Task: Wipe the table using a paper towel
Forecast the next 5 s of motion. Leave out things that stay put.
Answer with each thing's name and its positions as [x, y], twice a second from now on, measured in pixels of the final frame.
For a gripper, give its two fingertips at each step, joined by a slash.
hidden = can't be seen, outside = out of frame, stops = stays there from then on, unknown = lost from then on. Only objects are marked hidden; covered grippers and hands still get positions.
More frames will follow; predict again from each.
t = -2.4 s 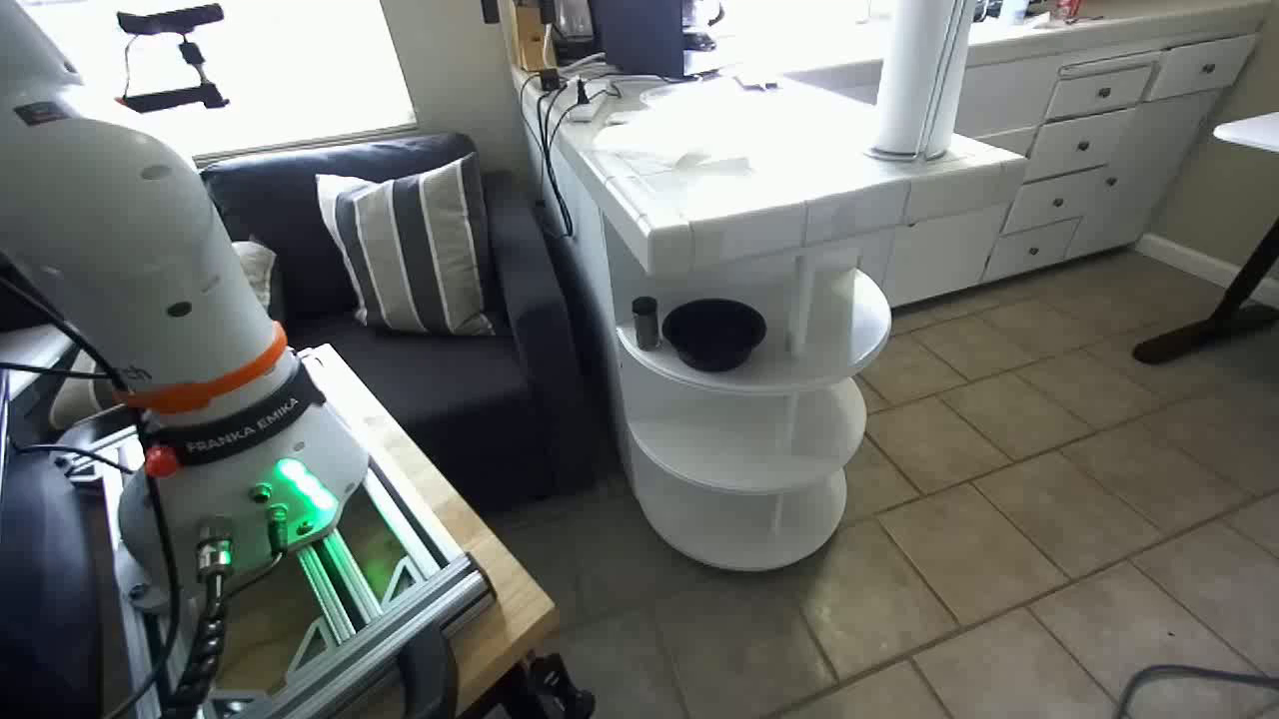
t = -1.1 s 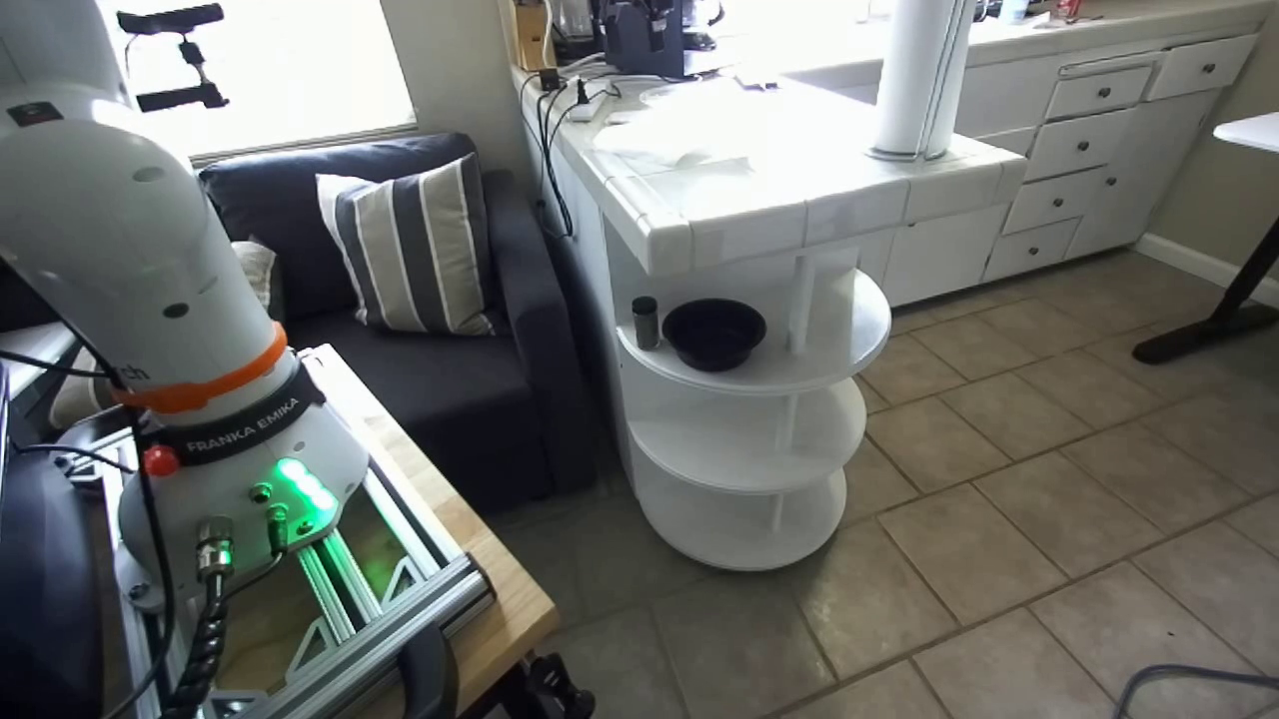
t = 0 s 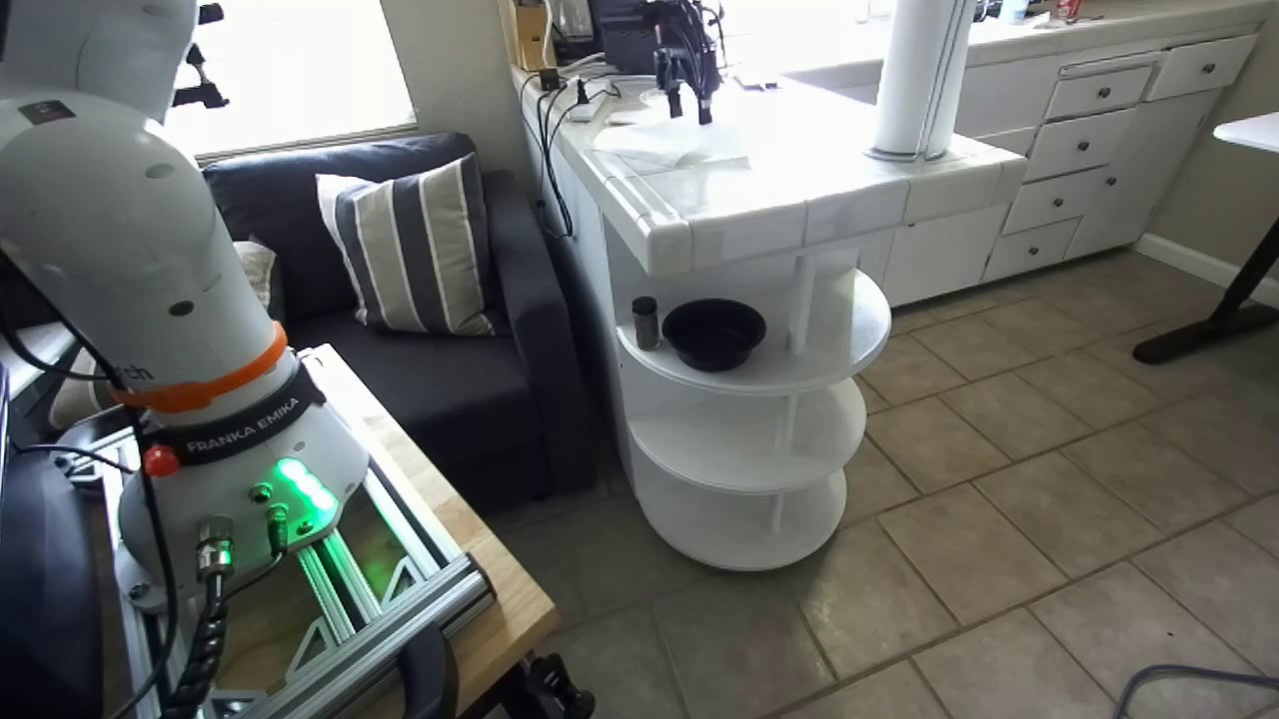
white paper towel: [671, 136] [671, 131] [675, 110] [712, 85] [755, 130] [762, 164] [740, 174] [735, 174] [759, 170] [785, 170] [815, 173]
gripper: [706, 122]/[679, 118] [693, 139]/[683, 137] [682, 90]/[682, 89] [736, 17]/[736, 16] [785, 82]/[785, 82] [761, 169]/[761, 169] [738, 174]/[738, 173] [740, 172]/[740, 172] [757, 169]/[757, 169] [788, 169]/[788, 169] [804, 183]/[805, 183]

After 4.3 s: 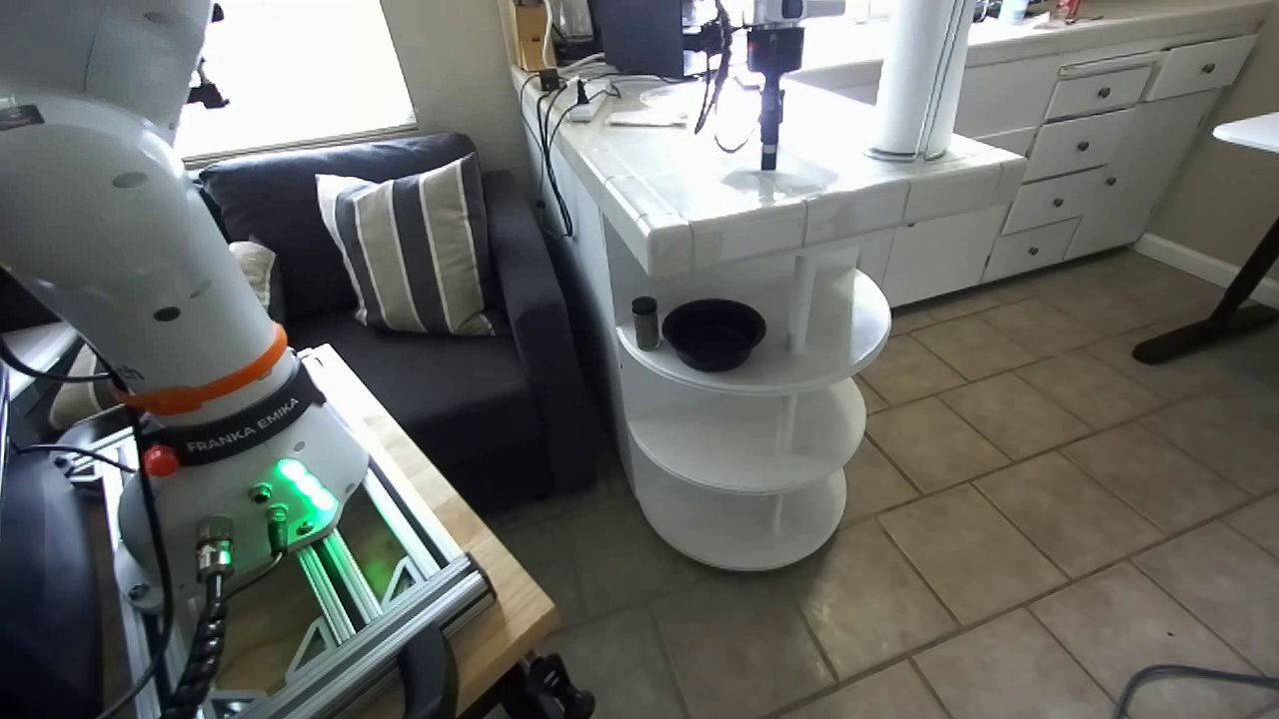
white paper towel: [771, 168] [801, 172] [834, 175] [850, 174] [845, 168] [842, 152] [821, 142] [795, 152] [777, 163] [762, 168] [747, 172]
gripper: [771, 168]/[771, 168] [805, 175]/[805, 174] [811, 188]/[812, 188] [846, 182]/[847, 181] [827, 180]/[827, 180] [826, 164]/[826, 164] [808, 151]/[808, 151] [773, 157]/[772, 157] [795, 173]/[795, 173] [785, 192]/[785, 192] [748, 190]/[748, 190]

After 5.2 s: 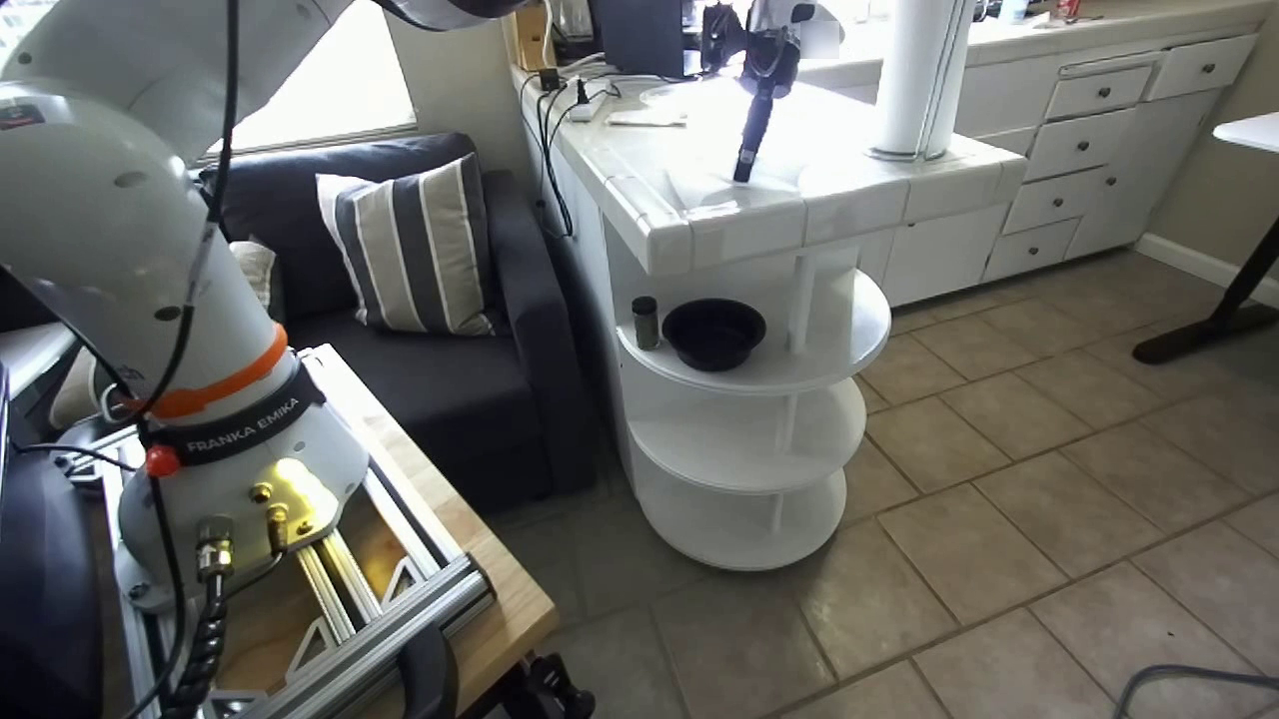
white paper towel: [741, 174] [731, 156] [723, 156] [725, 165] [726, 174] [722, 179] [695, 164] [704, 153] [741, 140] [789, 112] [800, 86]
gripper: [742, 181]/[742, 181] [733, 159]/[733, 159] [716, 161]/[716, 162] [717, 181]/[717, 182] [717, 198]/[717, 199] [701, 196]/[700, 196] [677, 178]/[677, 178] [689, 163]/[689, 163] [731, 148]/[731, 148] [782, 122]/[782, 122] [793, 71]/[793, 70]

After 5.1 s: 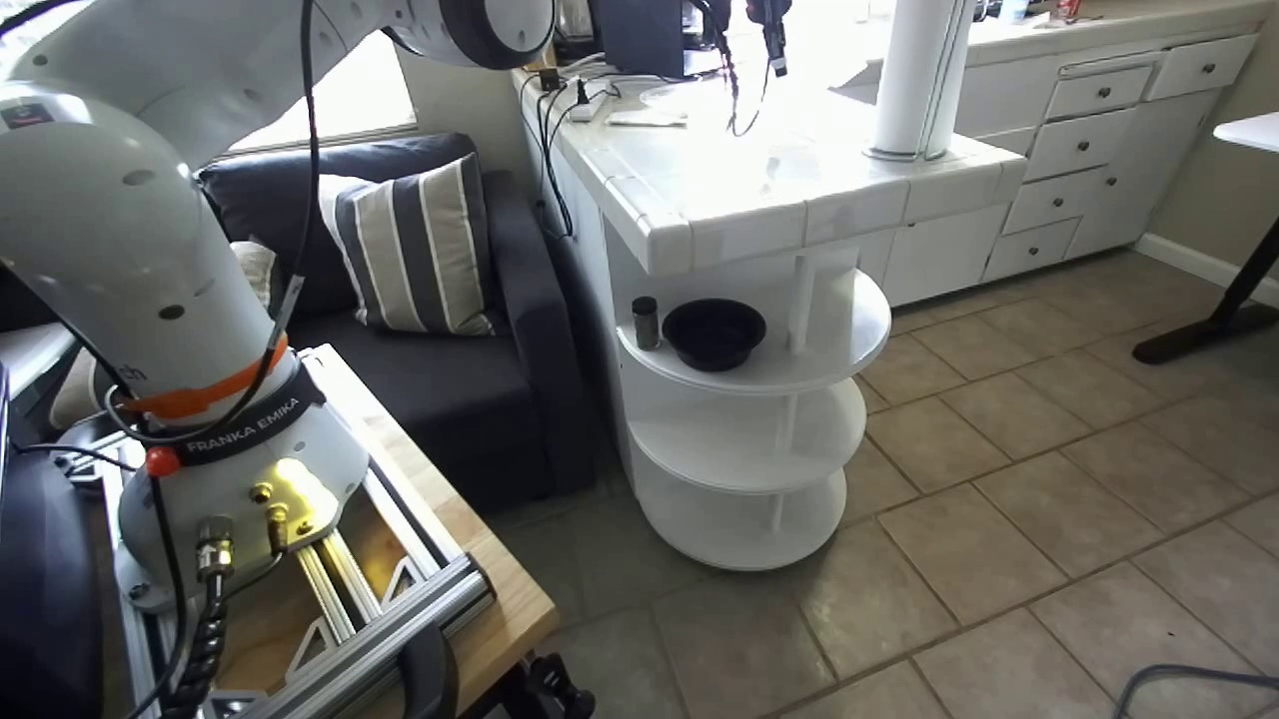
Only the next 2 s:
white paper towel: [791, 86] [775, 100] stops
gripper: [782, 74]/[782, 74] [761, 98]/[760, 87] [756, 86]/[759, 69] [794, 67]/[776, 64] [815, 42]/[771, 46]

